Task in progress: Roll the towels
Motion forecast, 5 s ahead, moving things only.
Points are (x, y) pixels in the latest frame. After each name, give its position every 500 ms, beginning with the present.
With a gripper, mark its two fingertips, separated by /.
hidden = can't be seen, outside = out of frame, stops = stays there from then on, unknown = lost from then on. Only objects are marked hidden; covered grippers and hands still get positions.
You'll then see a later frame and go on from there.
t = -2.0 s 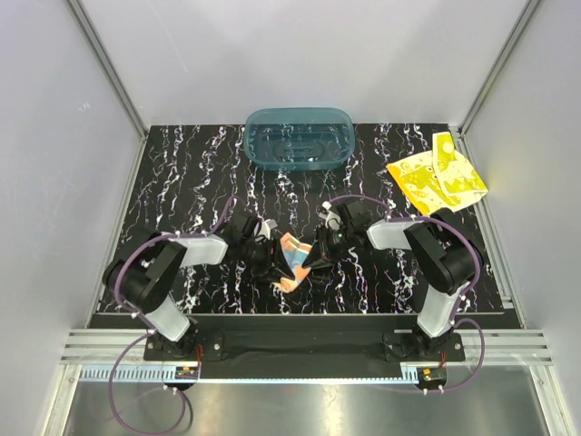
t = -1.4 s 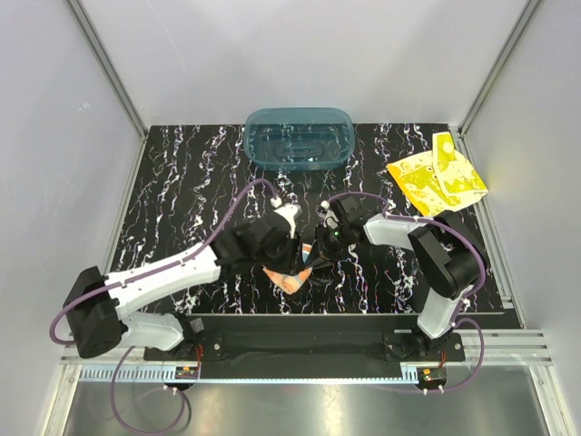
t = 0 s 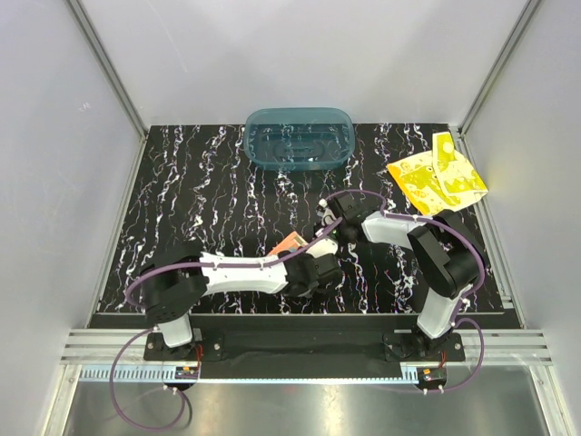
orange and blue towel: (290, 261) (289, 260) (288, 259) (288, 258) (297, 266) (301, 267) (303, 266) (302, 266) (299, 266) stops
robot's left gripper: (292, 275)/(304, 282) (288, 272)/(300, 282) (289, 273)/(292, 276) (289, 273)/(292, 276) (302, 278)/(306, 282) (307, 280)/(311, 281) (303, 277)/(306, 276) (301, 276)/(304, 275) (298, 276)/(303, 275) (278, 262)/(304, 263) (296, 247)/(314, 256)
robot's right gripper: (305, 266)/(307, 267) (305, 266)/(306, 266) (303, 266)/(305, 267) (302, 263)/(305, 264) (319, 230)/(332, 234) (325, 227)/(338, 231) (319, 258)/(331, 263) (308, 267)/(321, 271) (308, 267)/(312, 269) (303, 267)/(306, 268) (301, 266)/(305, 268)

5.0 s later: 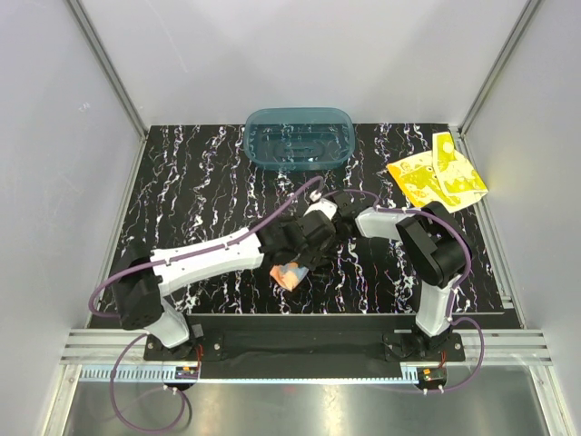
orange and blue towel: (295, 265) (296, 263) (297, 262) (298, 259) (302, 254) (311, 249) (318, 251) stops
robot's left gripper: (297, 248)/(313, 257) (304, 268)/(313, 275) (291, 272)/(302, 280) (286, 269)/(297, 275) (287, 266)/(296, 272) (306, 258)/(314, 262) (315, 263)/(322, 264) stops
robot's right gripper: (301, 266)/(305, 268) (301, 267)/(305, 268) (302, 267)/(305, 268) (300, 263)/(304, 264) (298, 260)/(311, 262) (330, 224)/(355, 230) (329, 230)/(352, 239) (313, 247)/(331, 257) (311, 248)/(329, 257) (313, 248)/(332, 259) (323, 247)/(344, 258)

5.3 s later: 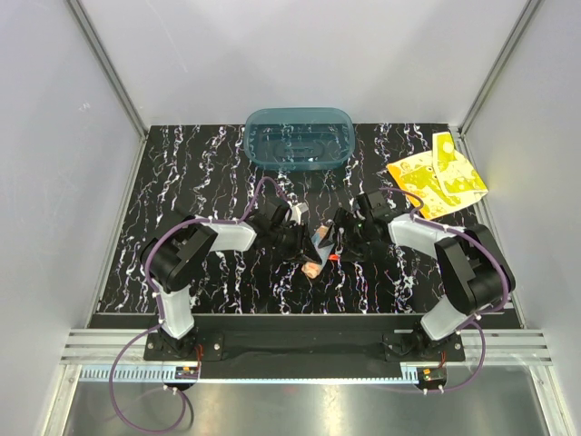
orange and blue towel: (318, 253) (317, 253) (308, 253) (301, 196) (296, 140) (329, 137) (332, 142) (341, 147) stops
teal plastic bin: (299, 139) (299, 139) (299, 139) (299, 139) (299, 139) (299, 139) (302, 138) (313, 148) (318, 152) stops
robot's left gripper: (315, 264)/(321, 263) (315, 264)/(320, 263) (307, 264)/(312, 263) (289, 245)/(304, 243) (234, 235)/(253, 236) (216, 242)/(237, 244) stops
robot's right gripper: (320, 246)/(340, 258) (315, 247)/(324, 253) (310, 250)/(311, 251) (299, 226)/(300, 226) (297, 132)/(298, 132) (334, 140)/(334, 140) (329, 142)/(337, 142) (334, 139)/(351, 139) (348, 115)/(368, 116) (415, 167)/(434, 178) (404, 202)/(426, 213)

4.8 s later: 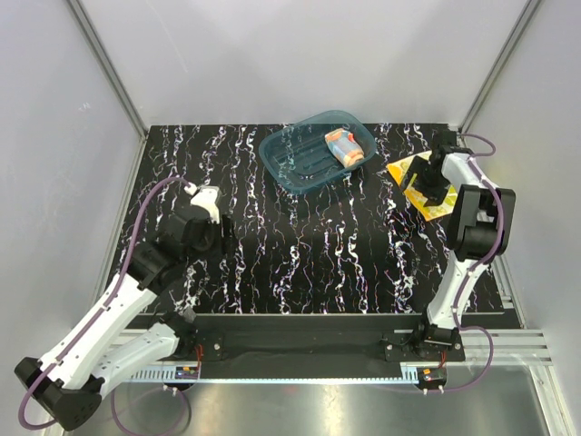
yellow crocodile towel: (438, 178) (435, 179) (430, 180) (368, 213) (301, 243) (292, 243) (292, 243) (294, 244) stops
robot's left gripper: (217, 239)/(237, 241) (217, 238)/(237, 240) (217, 238)/(237, 240) (216, 238)/(236, 240) (215, 237)/(235, 239) (229, 251)/(249, 250) (231, 261)/(250, 258) (249, 254)/(251, 254) stops
robot's right gripper: (403, 193)/(424, 205) (408, 206)/(426, 214) (406, 211)/(406, 211) (329, 244)/(329, 244) (242, 248)/(255, 252) (275, 242)/(293, 243) (287, 254)/(303, 253) (283, 253)/(299, 251) (289, 255)/(295, 254) (296, 252)/(298, 252) (316, 254)/(316, 254)

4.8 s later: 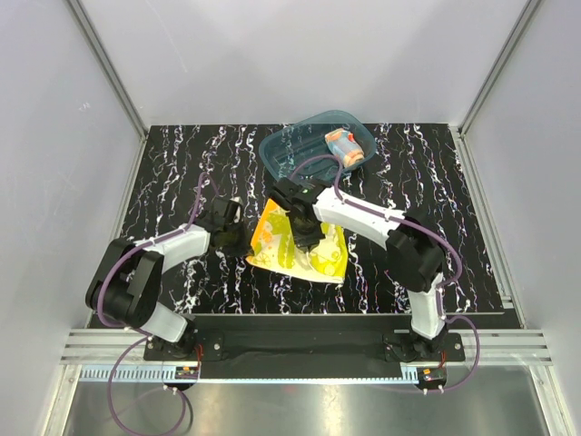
yellow crocodile towel: (298, 245) (298, 246) (303, 250) (298, 231) (303, 215) (306, 253) (306, 253) (303, 248) stops
robot's left gripper: (252, 253)/(252, 253) (246, 258)/(246, 258) (232, 258)/(232, 258) (237, 208)/(237, 208) (231, 219)/(231, 219) (217, 263)/(231, 256) (228, 253)/(240, 248) (230, 238)/(239, 235) (222, 238)/(231, 236) (194, 225)/(224, 213) (195, 225)/(222, 213)
robot's right gripper: (307, 251)/(308, 250) (367, 246)/(367, 246) (378, 264)/(378, 264) (372, 207)/(372, 207) (378, 226)/(378, 226) (365, 236)/(388, 252) (352, 224)/(372, 236) (347, 228)/(367, 240) (346, 225)/(366, 237) (351, 203)/(374, 215) (361, 198)/(382, 207)

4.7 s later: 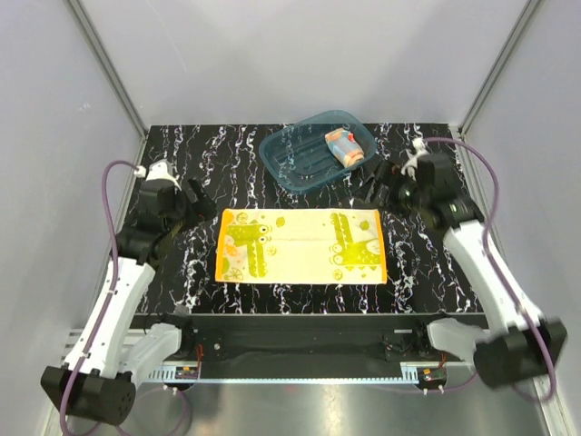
robot's left gripper: (185, 216)/(214, 204) (200, 233)/(225, 219) (205, 277)/(227, 260) (211, 283)/(228, 269) (215, 280)/(226, 271) (220, 274)/(221, 273) (221, 274)/(222, 273) (222, 273)/(223, 272) (221, 272)/(222, 272) (217, 274)/(218, 273) (217, 256)/(218, 256)
robot's right gripper: (355, 194)/(378, 204) (358, 204)/(378, 215) (355, 213)/(377, 224) (359, 216)/(382, 228) (364, 222)/(389, 235) (374, 236)/(396, 250) (377, 274)/(392, 287) (381, 279)/(384, 281) (384, 275)/(384, 275) (389, 270)/(389, 270) (385, 248)/(385, 248)

